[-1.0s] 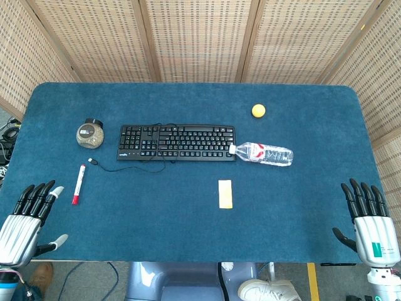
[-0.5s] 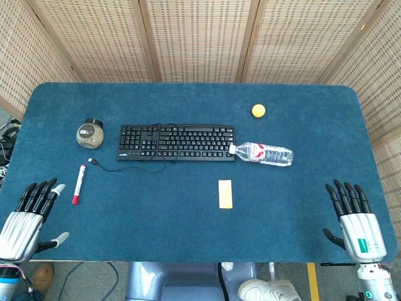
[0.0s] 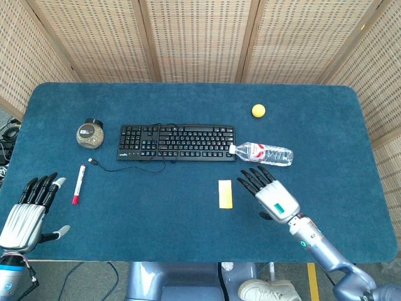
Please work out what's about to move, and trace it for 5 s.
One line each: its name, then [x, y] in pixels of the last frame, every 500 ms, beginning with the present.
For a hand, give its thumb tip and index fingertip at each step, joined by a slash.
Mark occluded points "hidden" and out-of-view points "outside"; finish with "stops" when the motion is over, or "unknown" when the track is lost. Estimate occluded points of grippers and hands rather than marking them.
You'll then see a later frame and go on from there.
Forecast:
right robot hand: [260, 214]/[238, 179] [241, 213]/[217, 182] [232, 209]/[210, 184] [227, 207]/[208, 185] [226, 206]/[207, 186] [226, 202]/[208, 182] [227, 204]/[210, 185] [228, 204]/[213, 189] [226, 203]/[213, 189] [225, 201]/[212, 187] [223, 200]/[217, 193]

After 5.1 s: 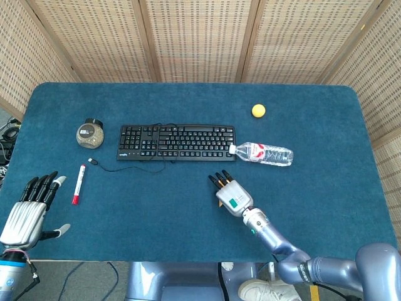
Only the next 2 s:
yellow tape strip: [226, 194] [226, 193] [227, 183] [231, 167] [232, 159]
right robot hand: [222, 199]/[218, 194] [223, 198]/[219, 194] [224, 186]/[221, 183] [227, 166]/[224, 163] [229, 158]/[226, 155]

